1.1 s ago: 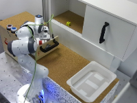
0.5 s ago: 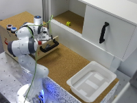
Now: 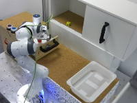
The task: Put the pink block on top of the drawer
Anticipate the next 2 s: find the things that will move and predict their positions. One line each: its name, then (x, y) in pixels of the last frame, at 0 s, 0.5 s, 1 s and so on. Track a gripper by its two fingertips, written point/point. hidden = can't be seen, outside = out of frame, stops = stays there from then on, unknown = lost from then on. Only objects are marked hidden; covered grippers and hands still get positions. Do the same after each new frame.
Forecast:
pink block: (40, 41) (35, 34) hidden hidden hidden
gripper: (41, 38)/(39, 38) (38, 32)/(35, 32) (32, 27)/(29, 27) (29, 25)/(26, 26) (30, 24)/(27, 26)

